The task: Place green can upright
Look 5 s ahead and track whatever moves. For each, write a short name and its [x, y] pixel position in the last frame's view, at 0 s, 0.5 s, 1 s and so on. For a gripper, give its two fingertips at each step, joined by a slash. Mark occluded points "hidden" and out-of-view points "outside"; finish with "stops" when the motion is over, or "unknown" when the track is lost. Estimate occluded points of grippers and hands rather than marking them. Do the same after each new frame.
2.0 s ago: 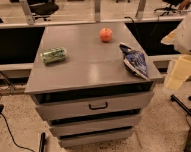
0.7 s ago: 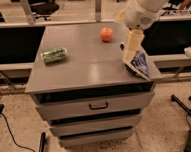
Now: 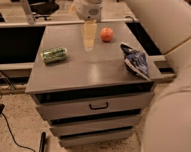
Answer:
green can: [54, 55] [54, 55] [54, 55] [54, 55] [54, 55] [54, 55] [54, 55] [53, 55] [52, 54] [56, 49] [59, 42]
gripper with yellow fingers: [89, 50]/[78, 18] [70, 56]/[61, 27] [57, 61]/[51, 35] [54, 62]/[49, 37] [52, 62]/[48, 38] [49, 64]/[46, 40] [47, 66]/[45, 42] [45, 64]/[43, 51] [44, 63]/[42, 50] [46, 56]/[45, 44] [48, 49]/[49, 37]

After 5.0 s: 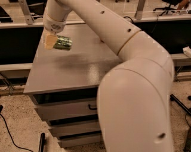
green can: [59, 42] [61, 35] [61, 32] [61, 33] [61, 34] [52, 31] [50, 31] [47, 34] [47, 38] [47, 43] [45, 47]
gripper with yellow fingers: [48, 49]/[49, 37] [49, 39]/[49, 27] [48, 35]/[49, 23] [50, 35]/[50, 23] [52, 33]/[54, 20] [42, 28]/[46, 16] [40, 26]/[44, 14] [38, 28]/[42, 18] [36, 32]/[40, 23] [35, 36]/[40, 28] [34, 41]/[39, 32]

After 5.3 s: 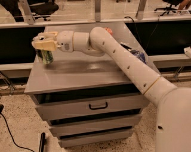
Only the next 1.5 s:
green can: [43, 50] [41, 53] [41, 54] [41, 56]
gripper with yellow fingers: [33, 44]/[38, 35] [31, 47]/[36, 38] [31, 53]/[41, 35] [33, 57]/[48, 32]

